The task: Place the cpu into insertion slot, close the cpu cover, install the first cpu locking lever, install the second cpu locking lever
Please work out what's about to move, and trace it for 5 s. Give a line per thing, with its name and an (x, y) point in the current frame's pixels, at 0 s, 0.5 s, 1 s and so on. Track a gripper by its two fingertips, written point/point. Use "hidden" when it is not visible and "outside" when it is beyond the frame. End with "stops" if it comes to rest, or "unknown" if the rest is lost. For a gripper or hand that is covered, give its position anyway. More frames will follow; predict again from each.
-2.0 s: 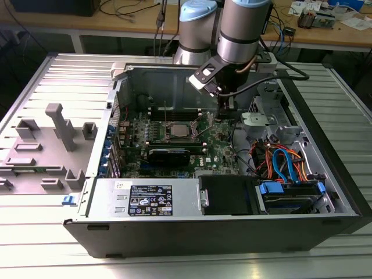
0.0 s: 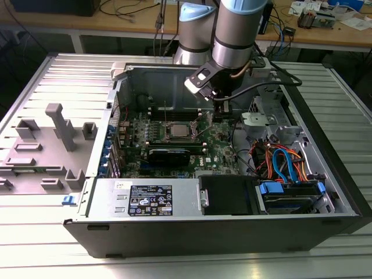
CPU locking lever: (204, 131) (203, 130) (202, 130) (201, 129) (201, 129) (201, 128) (200, 128) (200, 128) stops
gripper: (217, 121)/(217, 121) (215, 121)/(215, 120) (213, 121)/(213, 120) (210, 120)/(210, 120) (208, 120)/(208, 120) (207, 120)/(207, 120) (207, 120)/(207, 120) (207, 120)/(207, 120) (206, 120)/(206, 120) stops

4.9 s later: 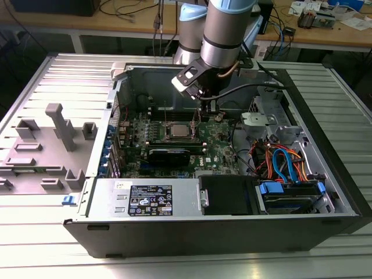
metal CPU cover: (194, 122) (192, 122) (191, 122) (186, 126) (180, 130) stops
CPU locking lever: (198, 127) (196, 126) (194, 125) (193, 125) (192, 124) (187, 125) (184, 128) (181, 130) (179, 131) stops
gripper: (204, 120)/(204, 120) (202, 121)/(202, 120) (199, 121)/(199, 121) (198, 121)/(198, 121) (196, 122)/(196, 121) (190, 123)/(190, 123) (184, 124)/(184, 124) (177, 125)/(177, 125) (173, 126)/(173, 126) (171, 127)/(171, 127) (169, 129)/(169, 129)

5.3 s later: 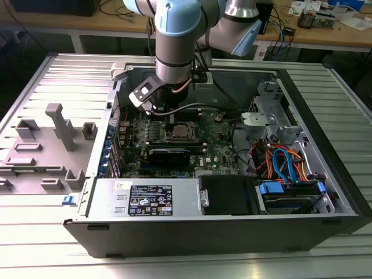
gripper: (169, 130)/(169, 130) (169, 130)/(169, 130) (169, 127)/(169, 127) (169, 128)/(169, 128) (168, 129)/(168, 128) (168, 129)/(168, 129) (168, 129)/(168, 129) (168, 128)/(168, 128) (170, 128)/(170, 128) (180, 128)/(180, 128) (182, 128)/(182, 128)

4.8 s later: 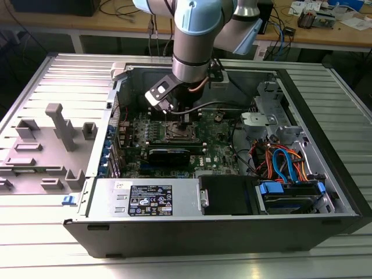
gripper: (182, 128)/(182, 128) (182, 128)/(182, 128) (183, 128)/(182, 128) (183, 128)/(183, 128) (183, 128)/(183, 128) (184, 128)/(184, 128) (184, 128)/(184, 128) (184, 126)/(184, 126) (184, 123)/(184, 123) (185, 119)/(185, 119) (185, 116)/(185, 116)

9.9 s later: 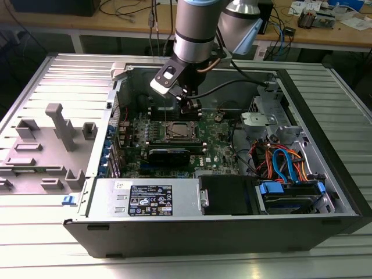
gripper: (182, 117)/(182, 117) (178, 117)/(178, 117) (177, 117)/(177, 117) (177, 117)/(177, 117) stops

